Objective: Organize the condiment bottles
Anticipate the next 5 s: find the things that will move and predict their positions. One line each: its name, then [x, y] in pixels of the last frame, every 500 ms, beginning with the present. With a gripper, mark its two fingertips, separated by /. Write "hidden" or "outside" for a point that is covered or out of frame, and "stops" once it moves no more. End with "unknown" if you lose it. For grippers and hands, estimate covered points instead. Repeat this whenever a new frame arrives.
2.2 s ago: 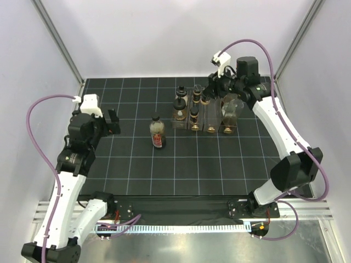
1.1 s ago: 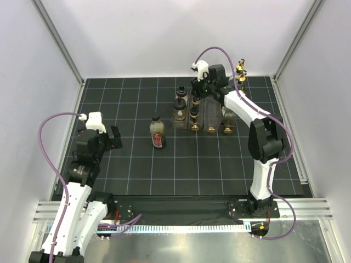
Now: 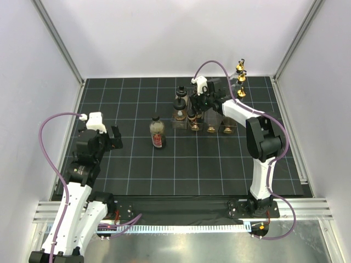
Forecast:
red-labelled sauce bottle: [158, 133] [158, 133] [158, 133] [158, 133] [158, 133] [158, 133] [159, 133] [165, 134] [180, 131] [197, 121] [205, 110]
robot's right gripper: [192, 109]/[202, 103] [192, 103]/[204, 94] [191, 101]/[203, 90] [185, 128]/[185, 108] [166, 133]/[166, 114] [152, 131]/[154, 115] [151, 124]/[152, 119] [158, 130]/[158, 123] [175, 125]/[175, 118] [195, 111]/[196, 104] [202, 97]/[205, 90]

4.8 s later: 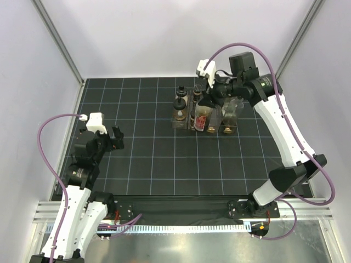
red-labelled sauce bottle: [203, 113] [210, 104] [212, 100] [212, 101] [212, 105] [212, 108] [212, 108] [213, 107] stops
robot's right gripper: [199, 103]/[201, 96] [205, 93]/[208, 87] [207, 88]/[211, 83] [207, 93]/[211, 88] [207, 98]/[210, 93] [207, 96]/[211, 91] [207, 96]/[211, 91] [209, 98]/[215, 90] [210, 95]/[223, 80] [212, 88]/[227, 71] [226, 86]/[247, 68]

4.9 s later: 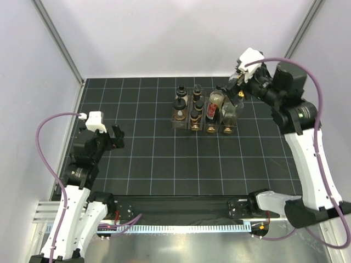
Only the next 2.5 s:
robot's right gripper: [223, 87]/[241, 68] [259, 96]/[285, 93] [265, 116]/[289, 120] stops

